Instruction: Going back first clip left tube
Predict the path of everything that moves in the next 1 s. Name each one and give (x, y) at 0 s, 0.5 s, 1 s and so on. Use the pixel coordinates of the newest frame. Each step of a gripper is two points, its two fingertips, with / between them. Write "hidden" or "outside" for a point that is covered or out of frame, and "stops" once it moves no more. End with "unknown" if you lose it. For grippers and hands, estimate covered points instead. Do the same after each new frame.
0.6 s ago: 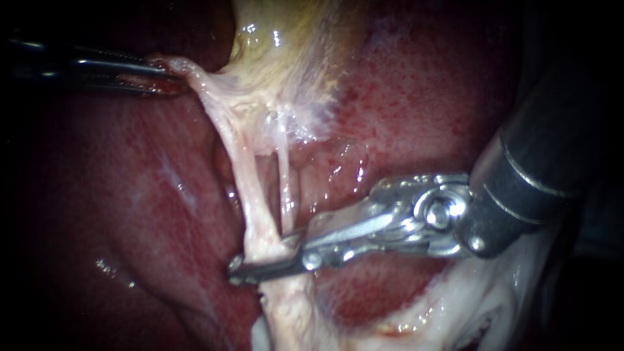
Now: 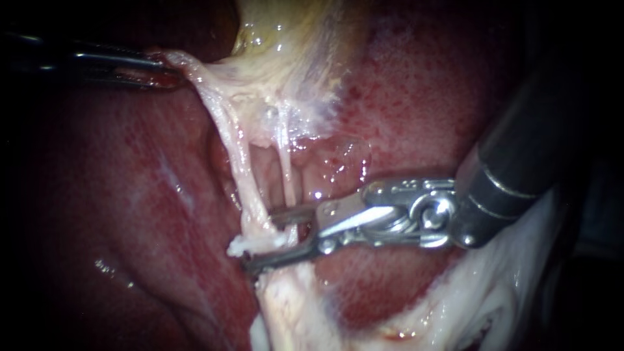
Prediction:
left gripper: (182, 66)/(179, 84) (182, 66)/(179, 84) (199, 80)/(196, 97)
right gripper: (247, 223)/(243, 265) (334, 176)/(330, 237) (372, 169)/(370, 234)

